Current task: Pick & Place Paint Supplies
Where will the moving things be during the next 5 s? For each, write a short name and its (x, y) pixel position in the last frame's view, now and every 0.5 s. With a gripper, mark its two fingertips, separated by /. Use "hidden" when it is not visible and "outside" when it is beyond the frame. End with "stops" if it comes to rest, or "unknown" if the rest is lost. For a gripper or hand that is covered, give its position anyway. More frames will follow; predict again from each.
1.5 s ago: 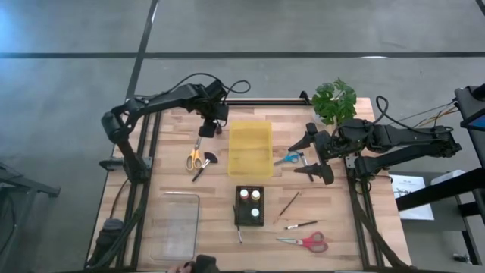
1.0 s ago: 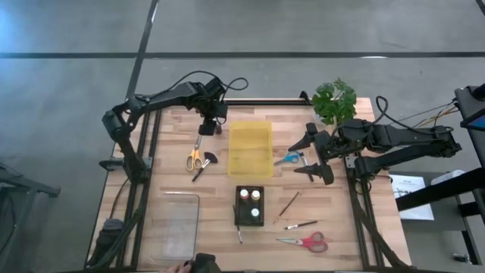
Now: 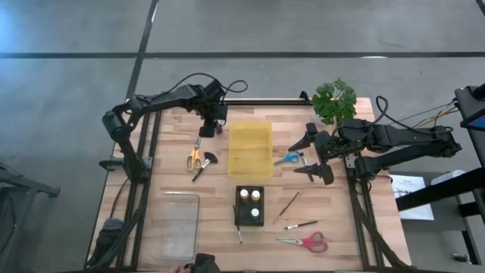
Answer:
paint bottle with white cap: (220, 129) (222, 151) (223, 172) (225, 194) (234, 202) (237, 204) (240, 207) (243, 210) stops
robot's left gripper: (218, 120)/(217, 126) (215, 121)/(214, 126) (217, 141)/(215, 147) (224, 185)/(222, 191) (234, 196)/(232, 203) (242, 200)/(240, 207) (243, 203)/(241, 210) (243, 205)/(242, 211) (245, 206)/(243, 213) (246, 204)/(242, 215) (247, 202)/(242, 215)

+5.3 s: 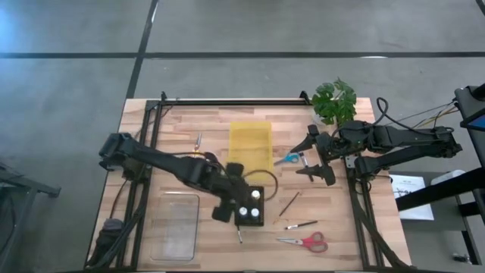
black fan brush: (205, 166) (205, 166) (205, 166) (205, 166) (206, 165) (211, 160) (219, 152) (231, 148) (244, 145) (250, 143) (249, 144)
robot's left gripper: (243, 190)/(240, 203) (212, 146)/(218, 158) (207, 150)/(212, 156) (209, 153)/(212, 157) (209, 156)/(211, 158) (220, 151)/(220, 151) (229, 142)/(229, 142) (250, 135)/(250, 136) (258, 136)/(258, 136) (255, 131)/(258, 135) (256, 136)/(255, 143)
robot's right gripper: (296, 172)/(290, 153) (295, 170)/(290, 151) (294, 169)/(290, 150) (294, 169)/(290, 150) (294, 169)/(290, 150) (294, 169)/(290, 151) (294, 169)/(291, 151) (293, 170)/(290, 151) (292, 170)/(290, 152) (292, 170)/(290, 152) (298, 185)/(296, 169)

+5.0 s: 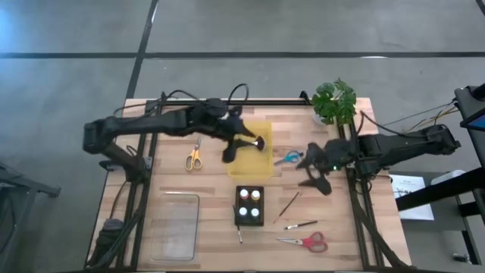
robot's left gripper: (256, 136)/(255, 143) (238, 156)/(235, 165) stops
robot's right gripper: (298, 185)/(296, 169) (300, 218)/(294, 202) (289, 238)/(287, 221) (286, 238)/(285, 221) (286, 235)/(286, 217) (286, 234)/(286, 219) (286, 233)/(286, 224) (285, 232)/(285, 225) (286, 225)/(286, 225) (283, 175)/(283, 175) (267, 140)/(267, 140)

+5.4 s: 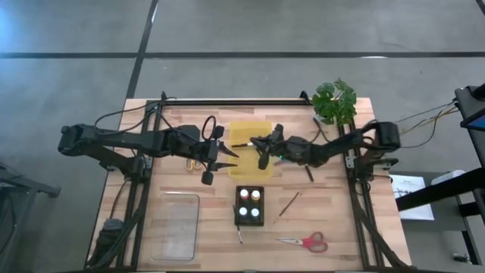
small black brush: (255, 146) (253, 150) (244, 157) stops
thick black brush with silver ferrule: (307, 167) (307, 167) (307, 167) (306, 167) (305, 166) (303, 166) (304, 166) (295, 160) (274, 153) (258, 152) (253, 152)
robot's right gripper: (250, 138)/(250, 138) (248, 140)/(248, 139) (252, 142)/(256, 135) (293, 148)/(301, 145) (302, 151)/(310, 149) (297, 154)/(304, 151) (297, 153)/(297, 153) (290, 148)/(290, 148) (263, 141)/(263, 141) (245, 139)/(245, 139) (242, 139)/(242, 139)

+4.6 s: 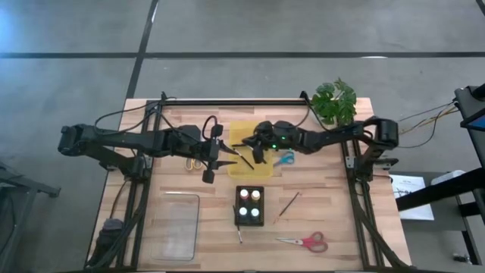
robot's right gripper: (243, 140)/(243, 140) (243, 139)/(243, 139) (243, 143)/(245, 138) (265, 166)/(266, 157) (282, 209)/(278, 198) (279, 227)/(276, 217) (276, 233)/(272, 223) (275, 229)/(272, 219) (275, 229)/(271, 219) (274, 227)/(272, 221) (275, 220)/(275, 220)

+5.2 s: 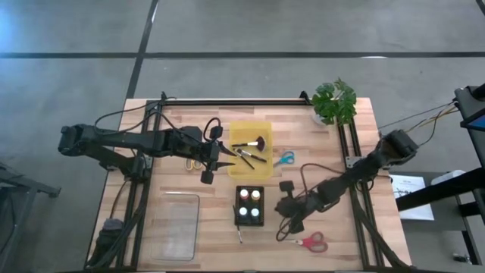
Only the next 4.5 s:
long thin paintbrush: (280, 207) (266, 170) (259, 161) (258, 156) (255, 157) (251, 160) stops
robot's left gripper: (237, 156)/(235, 164) (237, 156)/(235, 164) (237, 156)/(235, 164) (237, 156)/(235, 164) (237, 156)/(235, 164) (237, 156)/(235, 164) (235, 157)/(233, 165) (229, 198)/(224, 205) (242, 221)/(235, 227) (244, 246)/(238, 251)
robot's right gripper: (275, 210)/(275, 210) (262, 167)/(262, 167) (254, 142)/(254, 142) (251, 135)/(251, 135) (250, 134)/(250, 134) (249, 136)/(249, 135) (248, 138)/(251, 130) (261, 142)/(263, 134) (280, 152)/(280, 143) (285, 166)/(284, 157)

